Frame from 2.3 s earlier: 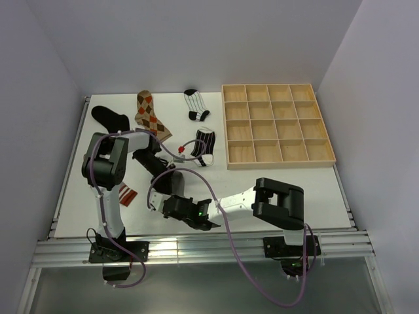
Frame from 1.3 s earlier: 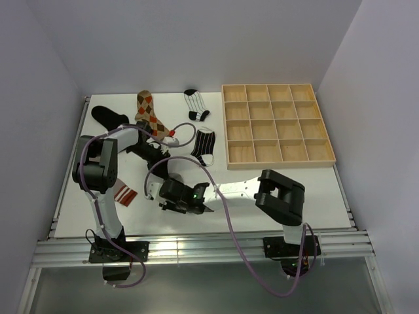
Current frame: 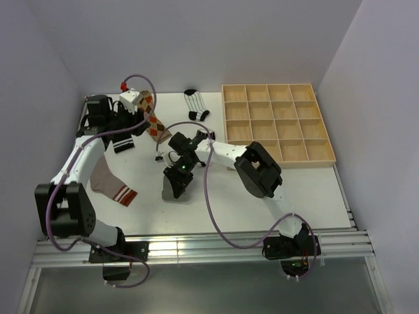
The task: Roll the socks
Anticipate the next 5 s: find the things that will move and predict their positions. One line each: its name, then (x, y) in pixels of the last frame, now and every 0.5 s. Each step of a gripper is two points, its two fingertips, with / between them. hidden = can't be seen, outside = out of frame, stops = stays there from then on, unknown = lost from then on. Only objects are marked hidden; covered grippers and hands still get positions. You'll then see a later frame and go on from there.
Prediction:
robot's left gripper: (141, 118)/(150, 124) (147, 160)/(152, 174) (164, 182)/(164, 204) (171, 189)/(170, 207) (172, 189)/(172, 199) (176, 192)/(176, 193) (174, 188)/(174, 188) (171, 188)/(171, 188) (170, 192)/(170, 192) (170, 191)/(170, 191) (172, 175)/(172, 178)
robot's right gripper: (176, 197)/(178, 195) (176, 196)/(177, 195) (174, 196)/(176, 196) (174, 196)/(176, 196) (175, 196)/(176, 195) (182, 192)/(188, 190) (199, 182)/(208, 179) (184, 192)/(194, 182) (170, 197)/(177, 183) (173, 195)/(176, 189) (175, 191)/(177, 187)

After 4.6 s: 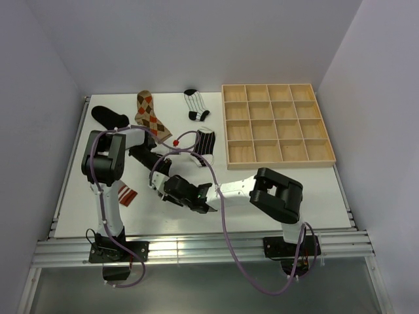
gray sock: hidden hidden (174, 185) hidden hidden hidden hidden hidden (183, 184) stops
robot's left gripper: (170, 190)/(170, 191) (169, 166)/(170, 169) (146, 143)/(152, 150) (148, 149)/(155, 163) (163, 172)/(166, 188) (167, 173)/(169, 190) (172, 174)/(173, 190) (177, 180)/(177, 186) (179, 180)/(179, 186) (182, 183)/(181, 189) (182, 187)/(181, 192)
robot's right gripper: (174, 194)/(175, 190) (175, 191)/(177, 187) (178, 189)/(180, 186) (177, 185)/(179, 183) (177, 185)/(179, 183) (177, 185)/(179, 183) (178, 185)/(180, 183) (181, 185)/(183, 184) (183, 186)/(187, 183) (200, 185)/(210, 182) (191, 194)/(201, 185)

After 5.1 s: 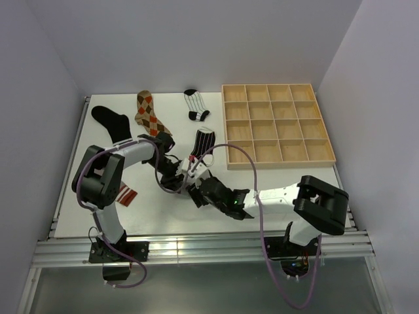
gray sock: (185, 184) hidden hidden hidden hidden hidden hidden (215, 126) (276, 92) hidden hidden
robot's left gripper: (182, 188)/(180, 193) (180, 190)/(178, 195) (180, 192)/(178, 196) (179, 192)/(177, 197) (177, 193)/(176, 197) (173, 171)/(173, 177) (153, 149)/(155, 153) (150, 135)/(153, 139) (148, 127)/(151, 131) (148, 126)/(151, 130) (150, 129)/(153, 132)
robot's right gripper: (190, 194)/(201, 184) (184, 197)/(193, 185) (182, 202)/(189, 189) (181, 198)/(186, 187) (181, 195)/(183, 190) (181, 193)/(183, 188) (190, 180)/(194, 176) (218, 132)/(223, 131) (280, 96)/(285, 97) (283, 91)/(288, 91) (284, 103)/(289, 102)

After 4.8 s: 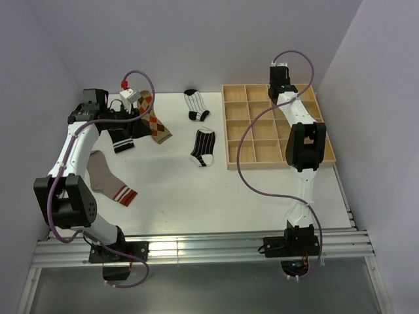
robot's left gripper: (150, 128)/(153, 132) (150, 126)/(153, 129) (150, 126)/(153, 129) (153, 126)/(156, 129) (158, 126)/(161, 130) (163, 140)/(168, 147) (184, 158)/(187, 168) (198, 159)/(199, 170) (200, 159)/(201, 167) (203, 162)/(203, 162) (200, 171)/(200, 171)
robot's right gripper: (284, 100)/(288, 99) (283, 110)/(288, 109) (278, 117)/(282, 116) (277, 118)/(284, 118) (276, 113)/(286, 115) (274, 96)/(286, 99) (259, 108)/(270, 111) (264, 108)/(275, 111) (263, 111)/(274, 114) (264, 113)/(272, 115) (259, 120)/(266, 122)

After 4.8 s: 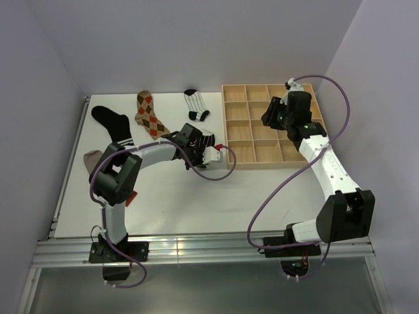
black pinstriped sock with white toe: (204, 148) (199, 166) (195, 178) (195, 179) (195, 179) (194, 178) (192, 177) (191, 176) (193, 175) stops
robot's left gripper: (201, 166)/(201, 166) (192, 188)/(192, 188) (188, 194)/(188, 194) (190, 193)/(190, 193) (189, 193)/(189, 193) (188, 193)/(188, 193) (186, 188)/(186, 190) (175, 167)/(177, 171) (176, 174)/(179, 184) (187, 180)/(187, 195) (189, 181)/(189, 190)
robot's right gripper: (262, 117)/(269, 119) (247, 137)/(254, 137) (232, 171)/(238, 170) (203, 196)/(208, 191) (187, 193)/(192, 187) (187, 194)/(190, 191) (189, 192)/(189, 192) (192, 190)/(192, 190) (192, 190)/(192, 190) (194, 188)/(194, 188) (195, 188)/(195, 188)

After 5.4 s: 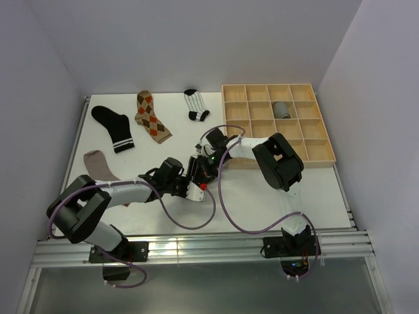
black pinstriped sock with white toe: (195, 175) (195, 176) (193, 180) (191, 181) (189, 182) (189, 182) (190, 180) (192, 178) (193, 178) (194, 179) (195, 182)
robot's left gripper: (191, 185)/(191, 186) (193, 191)/(193, 191) (185, 193)/(185, 193) (183, 193)/(183, 193) (183, 193)/(183, 193) (183, 193)/(183, 193) (183, 177)/(184, 180) (175, 155)/(178, 162) (182, 177)/(183, 189) (189, 181)/(189, 191) (191, 184)/(191, 189)
robot's right gripper: (196, 187)/(196, 187) (199, 183)/(204, 184) (210, 176)/(216, 176) (195, 190)/(200, 185) (181, 193)/(186, 188) (184, 193)/(185, 192) (187, 189)/(188, 189) (191, 187)/(192, 186) stops

